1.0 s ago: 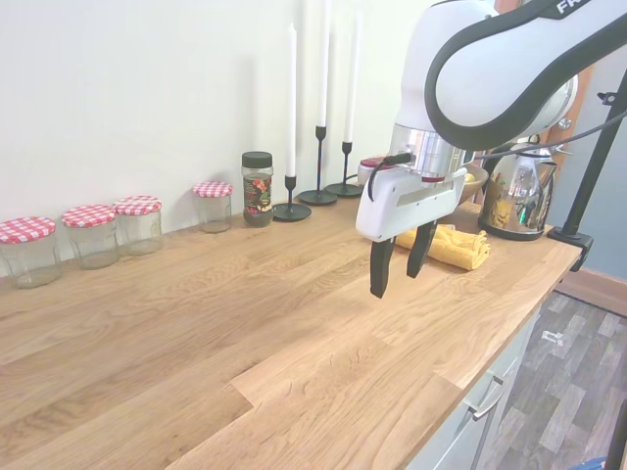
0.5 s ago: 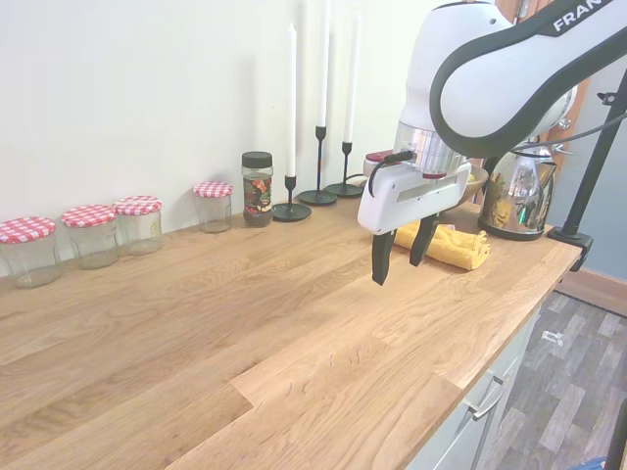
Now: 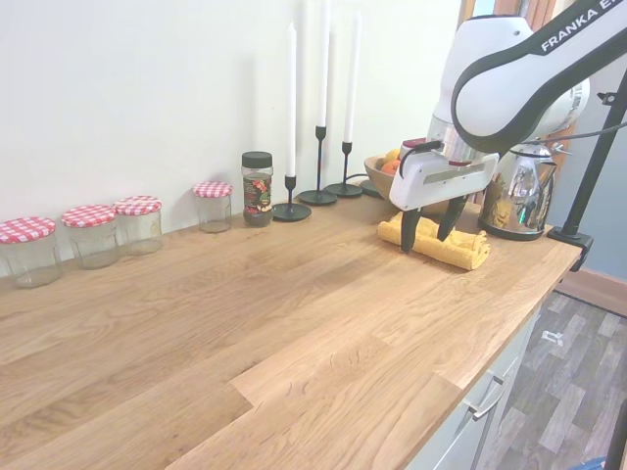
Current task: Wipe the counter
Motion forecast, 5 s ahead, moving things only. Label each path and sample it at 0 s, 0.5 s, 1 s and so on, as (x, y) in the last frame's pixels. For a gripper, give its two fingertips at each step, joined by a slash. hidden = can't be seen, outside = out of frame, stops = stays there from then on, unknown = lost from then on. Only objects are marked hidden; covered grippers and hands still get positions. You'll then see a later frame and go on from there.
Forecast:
folded yellow towel: (433, 241) (433, 241) (433, 241) (433, 241) (433, 241) (433, 241) (432, 241) (426, 242) (372, 258) (306, 290) (262, 323)
robot gripper: (406, 252)/(441, 240) (442, 233)/(476, 224) (449, 239)/(483, 231) (446, 247)/(479, 243) (447, 248)/(477, 243) (450, 249)/(471, 241) (454, 249)/(467, 240) (448, 251)/(460, 242) (396, 267)/(408, 256) (335, 300)/(348, 285) (297, 334)/(310, 317)

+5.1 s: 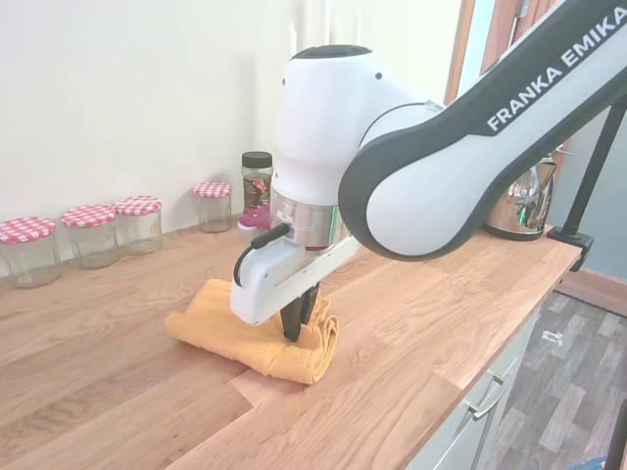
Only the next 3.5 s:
folded yellow towel: (255, 330) (240, 344) (291, 294) (347, 264) (402, 247) (421, 246) (427, 249) (430, 250)
robot gripper: (291, 341)/(304, 323) (280, 355)/(292, 337) (323, 304)/(336, 289) (374, 272)/(387, 261) (427, 255)/(439, 247) (445, 255)/(459, 246) (449, 258)/(465, 249) (449, 249)/(473, 245)

